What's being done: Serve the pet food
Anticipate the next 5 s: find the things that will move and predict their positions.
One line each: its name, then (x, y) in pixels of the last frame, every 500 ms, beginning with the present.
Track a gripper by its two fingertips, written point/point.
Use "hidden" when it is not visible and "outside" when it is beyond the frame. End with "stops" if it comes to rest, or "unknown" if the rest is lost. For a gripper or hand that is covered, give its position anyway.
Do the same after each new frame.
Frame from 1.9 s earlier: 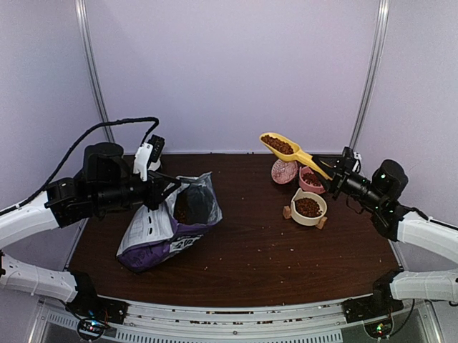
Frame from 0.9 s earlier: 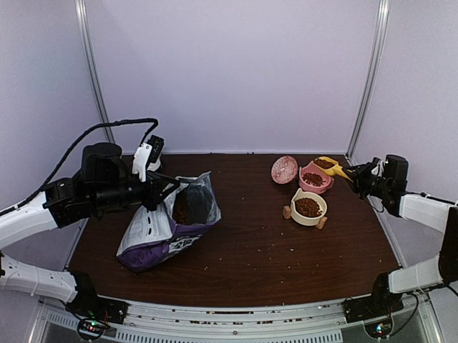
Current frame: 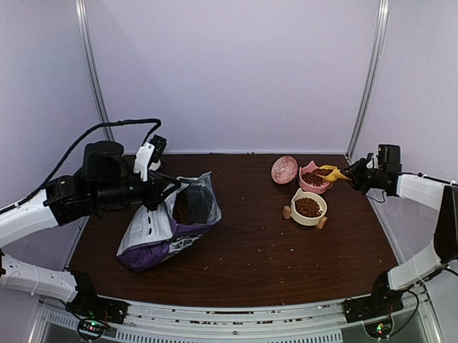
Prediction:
purple puppy food bag: (170, 223) (170, 223) (170, 223) (170, 223) (169, 223) (168, 222) (168, 221) (179, 226) (198, 237) stops
yellow plastic scoop: (333, 174) (336, 175) (341, 174) (340, 166) (337, 164) (334, 161) (306, 181) (290, 229) (295, 238) (296, 248) (300, 244)
robot's left gripper: (179, 183)/(179, 183) (179, 183)/(179, 183) (179, 183)/(179, 183) (179, 183)/(179, 184) (179, 184)/(179, 184) (176, 183)/(176, 183) (174, 182)/(175, 182) (170, 181)/(170, 181) (185, 192)/(185, 192) (195, 196)/(195, 197) (197, 198)/(197, 198)
robot's right gripper: (342, 171)/(344, 176) (344, 171)/(347, 176) (347, 171)/(351, 175) (348, 162)/(352, 166) (342, 165)/(347, 167) (342, 161)/(348, 161) (308, 179)/(312, 180) (304, 231)/(307, 234) (308, 238)/(313, 244) (318, 239)/(334, 251) (313, 215)/(331, 221)

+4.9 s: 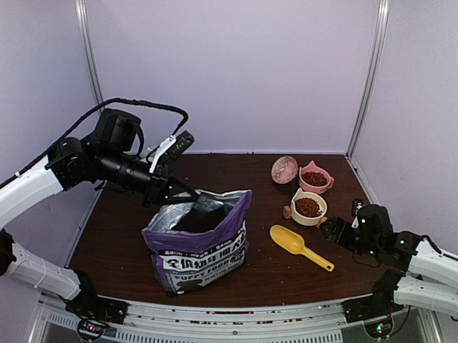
yellow plastic scoop: (298, 246) (307, 239) (307, 239) (304, 242) (302, 242) (306, 239) (306, 239) (303, 241) stops
robot's left gripper: (197, 197)/(197, 197) (198, 198)/(198, 199) (197, 198)/(197, 198) (198, 198)/(198, 199) (200, 190)/(200, 210) (199, 214)/(199, 238) (198, 219)/(198, 221) (197, 216)/(198, 217) (195, 208)/(197, 216) (218, 202)/(221, 215) (221, 210)/(221, 211)
robot's right gripper: (320, 226)/(340, 235) (286, 192)/(294, 182) (245, 214)/(247, 187) (233, 233)/(230, 201) (227, 217)/(228, 212) (235, 210)/(236, 209) (242, 209)/(243, 202) (245, 213)/(247, 194) (247, 205)/(247, 205) (247, 205)/(247, 205) (258, 217)/(260, 208)

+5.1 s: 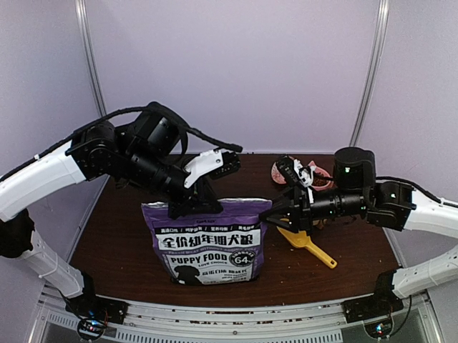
robot's left gripper: (221, 210)/(221, 211) (220, 208)/(221, 213) (242, 206)/(244, 218) (243, 206)/(245, 215) (243, 209)/(243, 209) (235, 205)/(236, 215) (232, 207)/(233, 213) (232, 209)/(232, 210) (223, 207)/(224, 211) (223, 208)/(223, 209) (213, 207)/(214, 213)
robot's right gripper: (260, 217)/(262, 208) (257, 206)/(257, 206) (256, 206)/(256, 206) (257, 207)/(257, 207) (250, 207)/(251, 204) (248, 206)/(248, 206) (248, 206)/(248, 206) (237, 210)/(238, 207) (237, 209)/(237, 209) (231, 205)/(231, 201) (230, 202)/(230, 202)

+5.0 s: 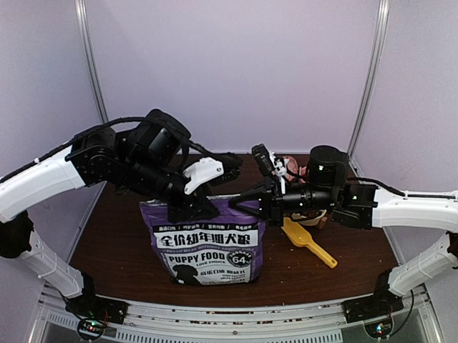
purple puppy food bag: (205, 238) (205, 238) (209, 238) (213, 237) (216, 236) (219, 236) (223, 235) (235, 236) (245, 238) (249, 239) (250, 239)
robot's left gripper: (215, 206)/(217, 214) (206, 205)/(207, 209) (201, 206)/(201, 207) (197, 204)/(198, 206) (187, 201)/(188, 202) (183, 199)/(183, 200) (173, 193)/(175, 200) (179, 202)/(179, 203) (202, 202)/(204, 215) (171, 190)/(178, 213) (191, 191)/(194, 209)
robot's right gripper: (230, 202)/(230, 202) (231, 201)/(231, 201) (234, 201)/(234, 201) (238, 201)/(238, 201) (242, 201)/(242, 200) (245, 201)/(245, 201) (249, 201)/(249, 201) (257, 208)/(259, 201) (266, 204)/(272, 183) (226, 209)/(231, 186) (215, 211)/(215, 204)

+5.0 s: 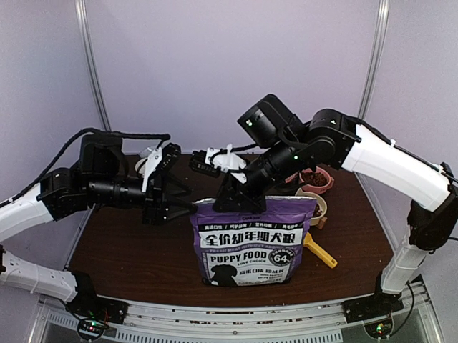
purple puppy food bag: (250, 239) (250, 239) (250, 239) (250, 239) (249, 238) (248, 237) (244, 234) (232, 224) (189, 190) (175, 177) (175, 178)
robot's left gripper: (193, 192)/(196, 210) (204, 205)/(204, 205) (203, 204)/(203, 204) (203, 202)/(203, 202) (202, 201)/(202, 201) (201, 199)/(201, 199) (198, 195)/(198, 196) (187, 184)/(187, 184) (138, 154)/(138, 154) (108, 139)/(131, 138) (76, 186)/(101, 179)
robot's right gripper: (215, 209)/(215, 206) (216, 207)/(216, 206) (236, 210)/(236, 207) (247, 205)/(247, 203) (261, 203)/(261, 202) (268, 199)/(268, 198) (269, 196)/(269, 196) (271, 200)/(280, 178) (290, 165)/(316, 147) (322, 161)/(347, 161) (357, 179)/(379, 189)

